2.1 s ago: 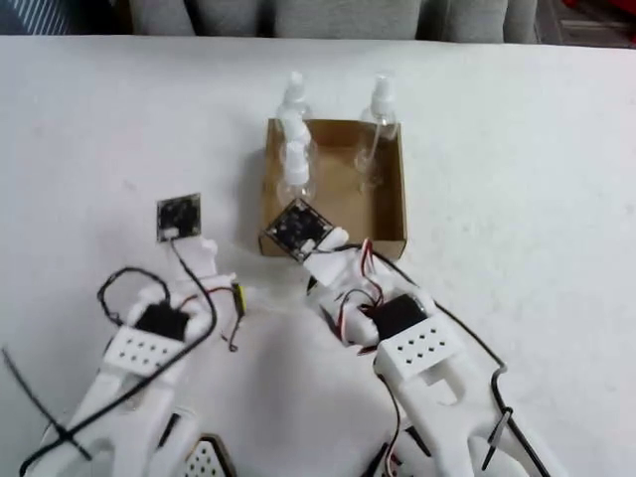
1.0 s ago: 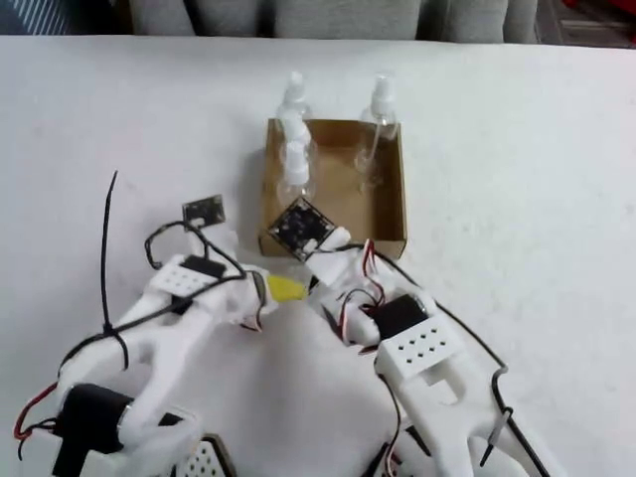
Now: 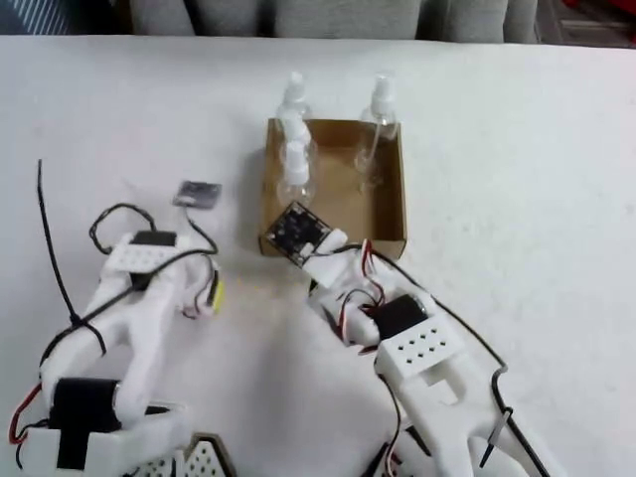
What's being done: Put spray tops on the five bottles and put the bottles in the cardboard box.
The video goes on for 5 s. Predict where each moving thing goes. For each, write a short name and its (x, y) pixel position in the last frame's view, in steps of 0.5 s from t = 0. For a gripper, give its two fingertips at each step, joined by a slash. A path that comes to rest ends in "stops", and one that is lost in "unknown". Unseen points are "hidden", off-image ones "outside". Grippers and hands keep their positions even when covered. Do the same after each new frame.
clear plastic bottle: (310, 275) (315, 273) (318, 271) (318, 271) (318, 271) (318, 271) (318, 271) (301, 271) (296, 274) (296, 274) (278, 276)
left gripper: (199, 293)/(220, 303) (198, 306)/(242, 325) (205, 315)/(251, 334) (218, 317)/(242, 327) (214, 307)/(229, 314) (203, 292)/(217, 298) (200, 290)/(214, 296) (200, 288)/(215, 293) (177, 274)/(191, 277) stops
right gripper: (308, 293)/(326, 270) (311, 292)/(329, 269) (313, 291)/(331, 268) (314, 291)/(333, 268) (330, 283)/(351, 265) (366, 273)/(392, 263) (402, 273)/(432, 273) (348, 303)/(374, 285) (324, 323)/(347, 301) (331, 291)/(352, 272) (317, 292)/(338, 272)

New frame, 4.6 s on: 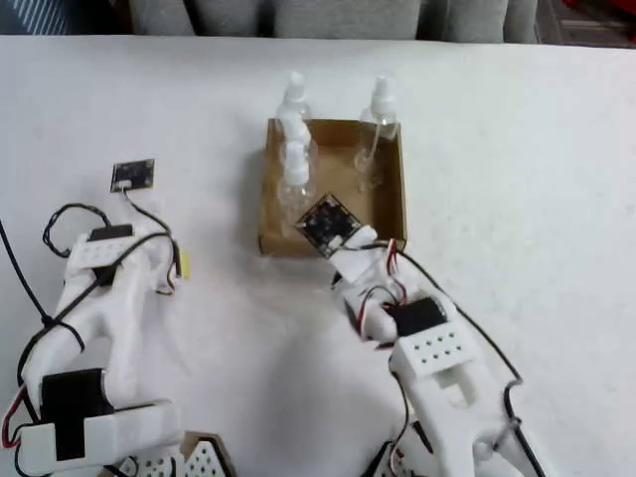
clear plastic bottle: (296, 274) (273, 276) (260, 293) hidden hidden hidden hidden hidden hidden hidden hidden
left gripper: (173, 274)/(187, 277) (173, 274)/(187, 277) (162, 272)/(176, 273) (134, 264)/(148, 262) (111, 257)/(124, 252) (103, 255)/(115, 249) (103, 256)/(115, 251) (103, 256)/(115, 251) (123, 257)/(136, 253) (151, 260)/(165, 259) (154, 266)/(168, 266)
right gripper: (332, 285)/(353, 266) (313, 293)/(334, 273) (304, 323)/(325, 299) (278, 321)/(288, 288) (256, 320)/(258, 278) (256, 318)/(258, 277) (256, 317)/(257, 278) (260, 313)/(260, 280) (357, 272)/(383, 256) (472, 271)/(507, 269) (508, 294)/(542, 292)

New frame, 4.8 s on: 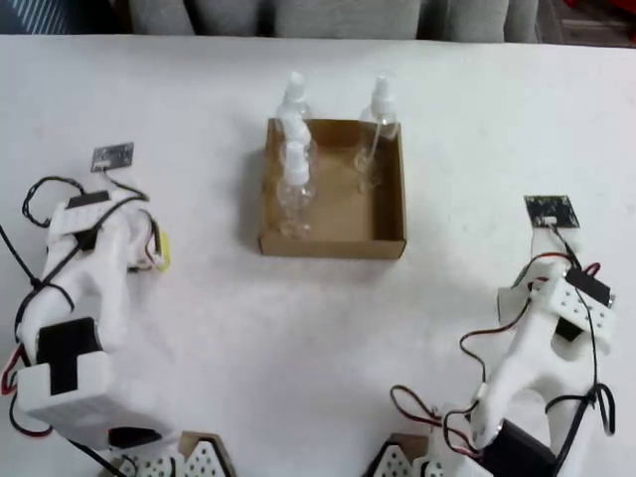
clear plastic bottle: hidden hidden hidden hidden hidden hidden (461, 221) (432, 186) (393, 202) (330, 240) (297, 266)
left gripper: (154, 265)/(168, 266) (154, 266)/(168, 267) (154, 266)/(168, 267) (154, 266)/(168, 267) (154, 266)/(168, 267) (154, 266)/(168, 267) (154, 266)/(168, 267) (154, 266)/(168, 267) (154, 266)/(168, 267) (133, 214)/(150, 215) (143, 120)/(183, 120)
right gripper: (507, 288)/(542, 288) (509, 302)/(542, 297) (511, 316)/(543, 307) (510, 326)/(542, 315) (512, 322)/(544, 310) (507, 297)/(541, 287) (466, 244)/(505, 241) (412, 178)/(456, 176) (366, 181)/(420, 184) (295, 223)/(339, 205) (260, 257)/(298, 229)

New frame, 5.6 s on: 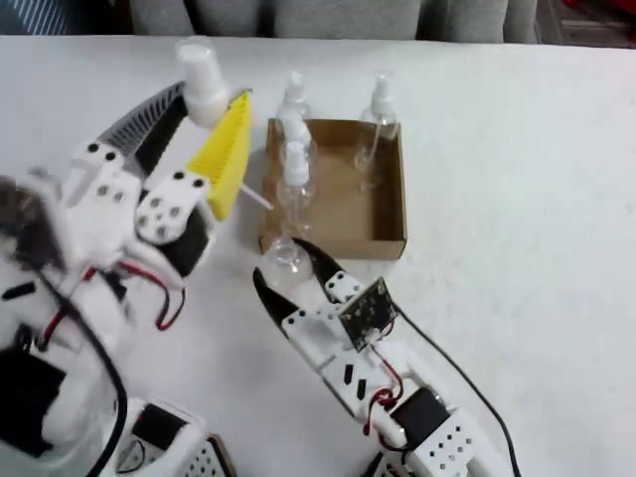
clear plastic bottle: (293, 271) (293, 271) (293, 271) (294, 273) (294, 273) (294, 274) (294, 276) (294, 277) (295, 277) (297, 277) (308, 274)
white spray top: (209, 97) (240, 113) (272, 129) (269, 125) (273, 147) (277, 188) (277, 226) (278, 243) (280, 233) (282, 232) (297, 222)
left gripper: (188, 81)/(249, 90) (223, 97)/(277, 110) (257, 114)/(304, 130) (254, 109)/(302, 125) (261, 135)/(303, 152) (266, 178)/(304, 194) (264, 216)/(304, 230) (264, 233)/(307, 245) (267, 237)/(327, 273) (257, 245)/(318, 284) (228, 267)/(285, 303)
right gripper: (256, 267)/(293, 237) (256, 268)/(293, 237) (256, 268)/(293, 237) (257, 270)/(294, 241) (257, 270)/(294, 241) (257, 271)/(294, 242) (256, 272)/(294, 243) (256, 273)/(294, 244) (257, 271)/(295, 241) (259, 269)/(298, 240) (274, 258)/(314, 232)

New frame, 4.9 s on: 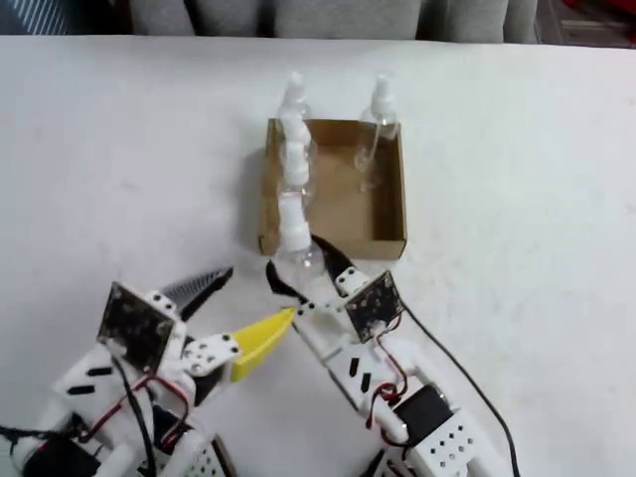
clear plastic bottle: (305, 275) (320, 267) (335, 258) (361, 246) (385, 231) (397, 211) (405, 201) (417, 184) (412, 156) (401, 143) (392, 142)
white spray top: (293, 224) (313, 214) (332, 204) (367, 192) (399, 179) (415, 163) (426, 152) (445, 134) (440, 102) (423, 92) (410, 93)
left gripper: (234, 267)/(296, 308) (206, 263)/(242, 285) (179, 259)/(189, 262) (182, 261)/(192, 263) (185, 264)/(195, 266) (185, 269)/(195, 271) stops
right gripper: (270, 260)/(310, 234) (287, 249)/(329, 227) (303, 238)/(349, 220) (333, 222)/(380, 212) (360, 206)/(408, 203) (374, 188)/(421, 187) (383, 177)/(430, 176) (398, 158)/(446, 159) (395, 124)/(442, 127) (383, 109)/(426, 112) (373, 111)/(416, 112)

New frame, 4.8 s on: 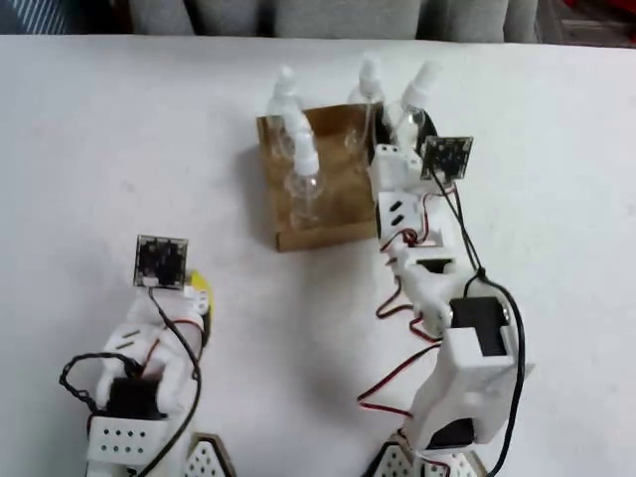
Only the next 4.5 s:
clear plastic bottle: (399, 139) (382, 145) (382, 145) (394, 153) (385, 173) (362, 226) (361, 260) (355, 269) (353, 258) (359, 234)
white spray top: (418, 89) (397, 99) (397, 99) (413, 103) (408, 114) (385, 163) (386, 204) (381, 226) (382, 233) (387, 223)
left gripper: (185, 269)/(195, 271) (185, 269)/(195, 271) (185, 269)/(195, 271) (207, 259)/(217, 262) (287, 270)/(295, 275) (353, 303)/(359, 312) (349, 299)/(356, 311) (341, 297)/(349, 312) (318, 287)/(325, 298) (274, 268)/(281, 272)
right gripper: (380, 106)/(422, 109) (364, 117)/(406, 115) (364, 117)/(406, 115) (374, 122)/(420, 123) (363, 143)/(413, 144) (337, 200)/(392, 198) (336, 231)/(394, 229) (328, 242)/(390, 238) (327, 235)/(381, 224) (336, 211)/(380, 197)

